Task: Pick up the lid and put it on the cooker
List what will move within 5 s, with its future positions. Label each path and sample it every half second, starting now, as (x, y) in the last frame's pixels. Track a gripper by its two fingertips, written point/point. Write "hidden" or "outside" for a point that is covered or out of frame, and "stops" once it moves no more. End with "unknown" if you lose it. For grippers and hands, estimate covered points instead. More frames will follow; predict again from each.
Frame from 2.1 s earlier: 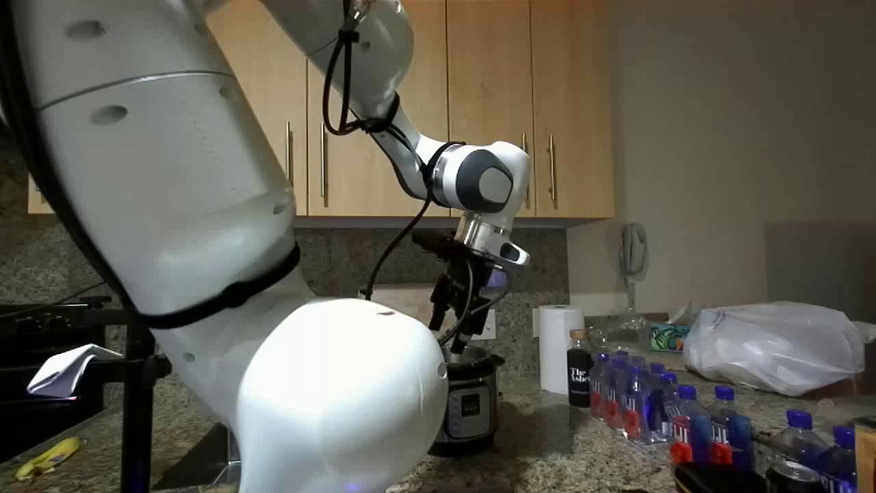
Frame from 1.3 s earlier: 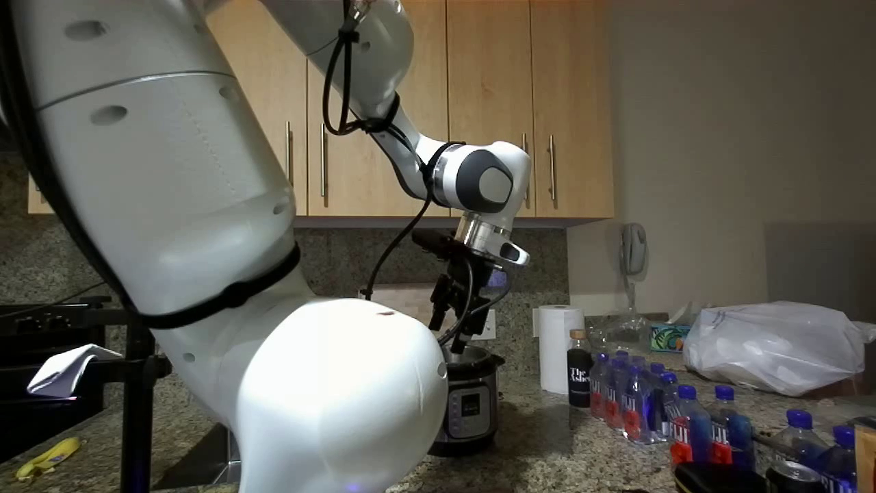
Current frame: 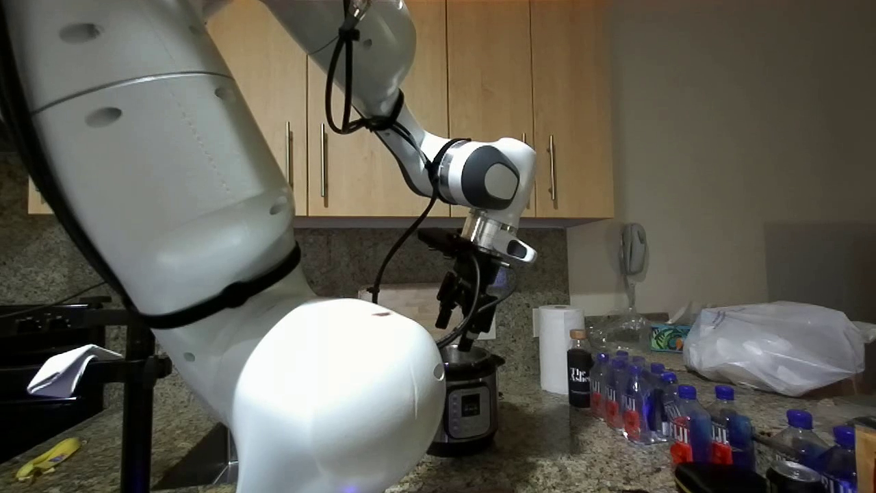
gripper: (463, 351)/(442, 330) (514, 340)/(493, 317) (597, 355)/(577, 319) (640, 417)/(619, 369) (641, 424)/(621, 376) outside/(666, 434) outside/(721, 475) outside outside/(689, 482) outside/(677, 469) outside/(673, 463)

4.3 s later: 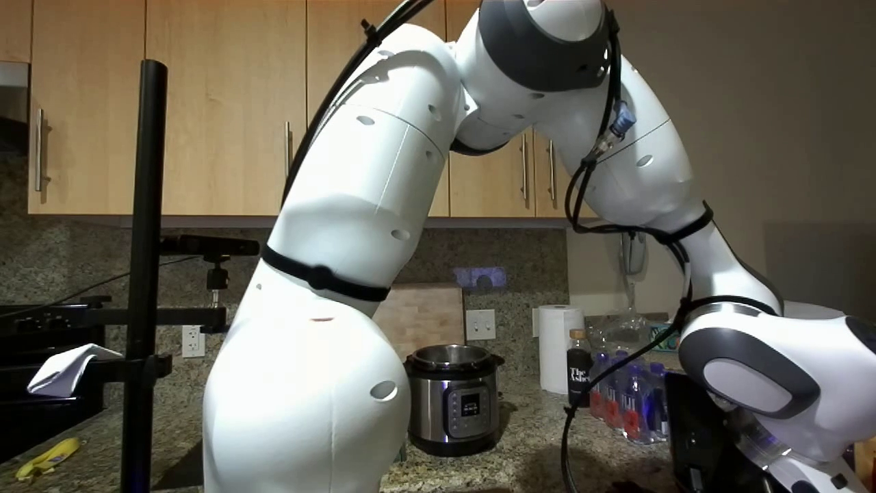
gripper: outside/(682, 473) outside/(671, 464) outside/(675, 463) outside/(674, 463) outside/(672, 463) outside/(681, 456) outside/(681, 462) outside/(681, 459) outside/(668, 466) outside/(650, 454) outside/(626, 455)

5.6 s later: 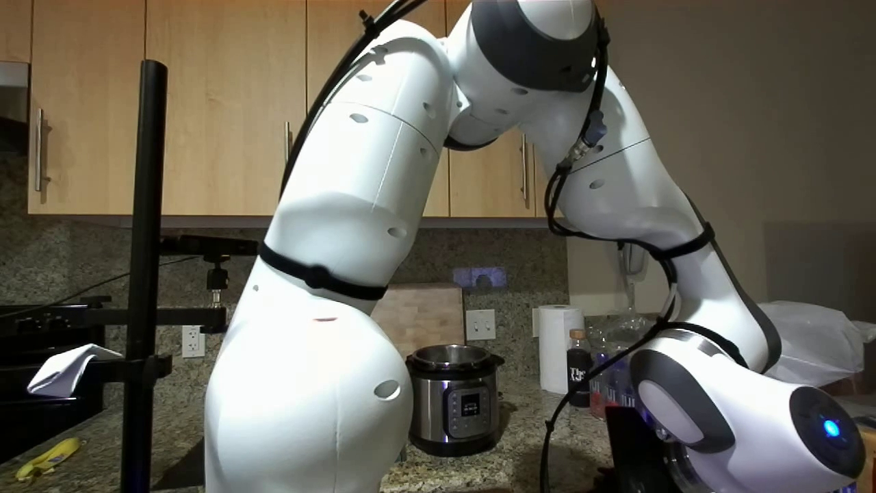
black cooker lid: (638, 492) (638, 491) (637, 486) (630, 450) (621, 426) (600, 415) (556, 376) (510, 344) (478, 325) (458, 328) (453, 342)
gripper: (625, 492)/(623, 480) (622, 490)/(622, 486) (615, 467)/(614, 463) (601, 398)/(600, 396) (594, 377)/(593, 375) (574, 375)/(573, 373) (535, 346)/(534, 344) (491, 318)/(490, 317) (456, 300)/(455, 299) (437, 308)/(436, 306) (436, 320)/(436, 318)

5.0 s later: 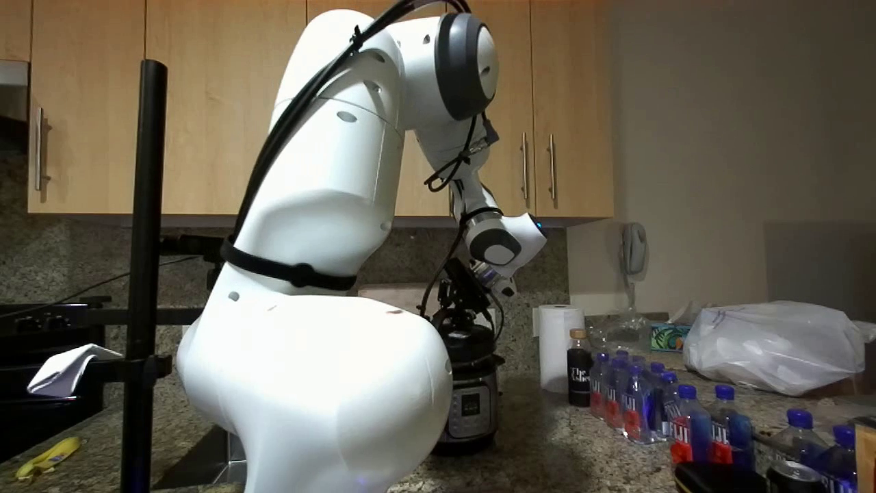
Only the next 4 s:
gripper: (436, 320)/(436, 318) (434, 329)/(434, 328) (436, 329)/(435, 328) (441, 331)/(437, 326) (452, 330)/(439, 313) (467, 326)/(447, 303) (512, 319)/(486, 300) (593, 345)/(557, 325) (649, 382)/(596, 362)

